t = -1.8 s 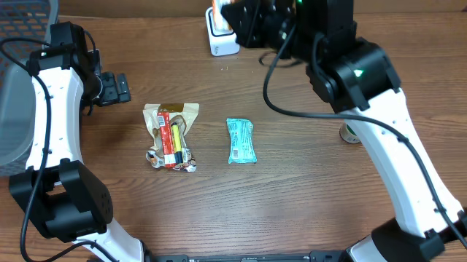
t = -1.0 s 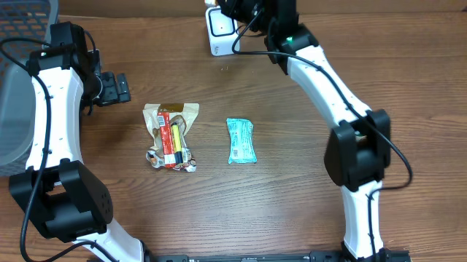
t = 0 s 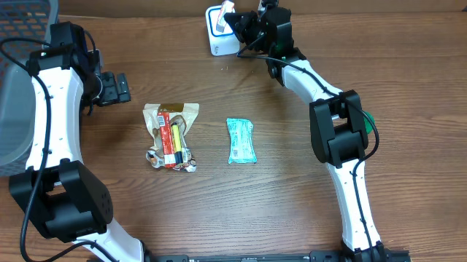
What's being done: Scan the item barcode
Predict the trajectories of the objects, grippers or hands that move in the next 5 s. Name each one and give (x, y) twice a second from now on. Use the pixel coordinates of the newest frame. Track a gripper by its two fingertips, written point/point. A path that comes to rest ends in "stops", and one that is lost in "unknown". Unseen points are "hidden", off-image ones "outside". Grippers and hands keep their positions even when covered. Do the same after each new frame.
small orange packet: (225, 16) (223, 26) (258, 65) (284, 95) (293, 108) (302, 122) (323, 124) stops
robot's right gripper: (227, 17)/(227, 17) (226, 26)/(226, 26) (240, 51)/(240, 51) (301, 106)/(303, 107) (298, 102)/(309, 105) (283, 116)/(286, 117) (307, 122)/(310, 123) (267, 122)/(279, 125) (260, 127)/(278, 130) (262, 130)/(280, 132) (261, 134)/(277, 137)

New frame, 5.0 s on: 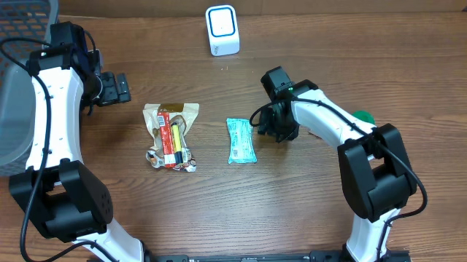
teal wipes packet: (242, 140) (232, 140) (227, 140) (227, 140) (232, 142) (247, 144) (255, 144) (255, 145) (251, 131) (252, 124) (241, 130)
robot's right gripper: (261, 134)/(277, 137) (236, 156)/(251, 157) (241, 127)/(258, 129) (237, 133)/(252, 135) (239, 137)/(247, 138) (267, 136)/(275, 137) (263, 140)/(281, 143) (267, 142)/(268, 142) (263, 128)/(264, 128) (264, 123)/(265, 122) (248, 126)/(249, 126)

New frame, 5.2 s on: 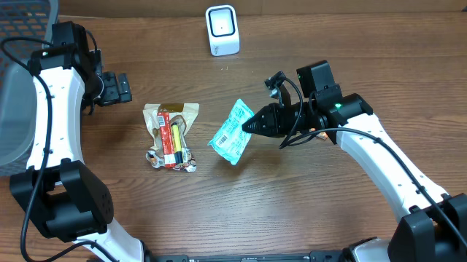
teal wipes packet: (233, 132) (234, 134) (236, 133) (246, 121) (259, 105) (265, 62) (267, 1) (237, 2) (233, 10) (232, 17) (224, 28)
robot's right gripper: (245, 129)/(246, 129) (245, 132)/(246, 132) (249, 131)/(249, 131) (253, 128)/(253, 128) (273, 102)/(274, 102) (282, 57)/(284, 56) outside outside (241, 16)/(242, 15) (238, 24)/(239, 23) (225, 37)/(226, 36)

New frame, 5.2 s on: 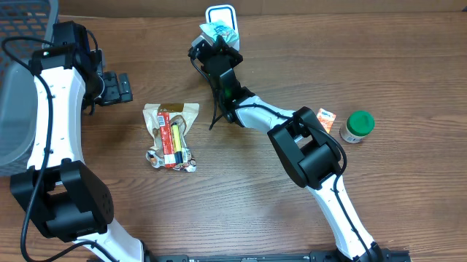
teal wipes packet: (220, 33) hidden hidden (292, 135) stops
robot's right gripper: (219, 40)/(220, 40) (229, 43)/(230, 42) (271, 97)/(272, 97) (292, 122)/(314, 119) (281, 114)/(301, 114) (216, 135)/(232, 134) (177, 155)/(195, 152) (175, 162)/(191, 159) (174, 161)/(187, 159) (179, 162)/(183, 161) (185, 159)/(188, 158)

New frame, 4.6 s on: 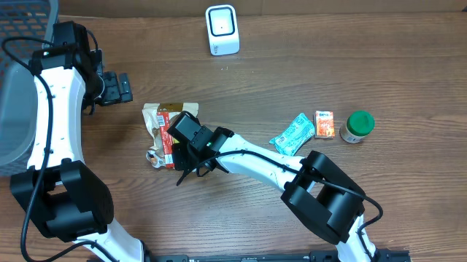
yellow highlighter: (177, 143) (187, 140) (211, 135) (206, 143) (206, 150) (206, 151) (208, 150) (215, 145) (226, 134) (232, 125) (232, 116)
robot's right gripper: (180, 161)/(182, 161) (184, 154)/(187, 154) (216, 154)/(218, 154) (214, 160)/(216, 160) (215, 169)/(217, 169) (215, 169)/(217, 169) (217, 168)/(219, 168) (223, 162)/(225, 162) (239, 152)/(241, 151) (242, 145)/(244, 144) (241, 133)/(243, 132)

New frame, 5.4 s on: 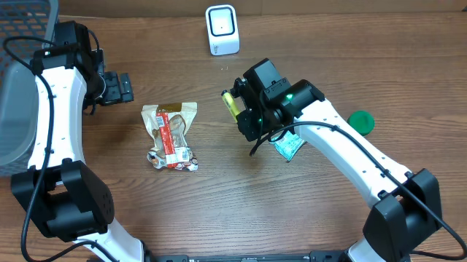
yellow highlighter: (233, 110) (244, 31) hidden hidden (233, 15) (222, 24) (220, 31) (225, 37) (241, 73) (257, 109) (270, 131)
robot's right gripper: (243, 130)/(245, 128) (250, 55)/(253, 53) outside (233, 15)/(236, 14) (247, 28)/(249, 26) (240, 41)/(241, 38) (241, 41)/(242, 39) (244, 39)/(245, 37) (266, 44)/(269, 43) (264, 112)/(267, 113) (275, 141)/(277, 141)

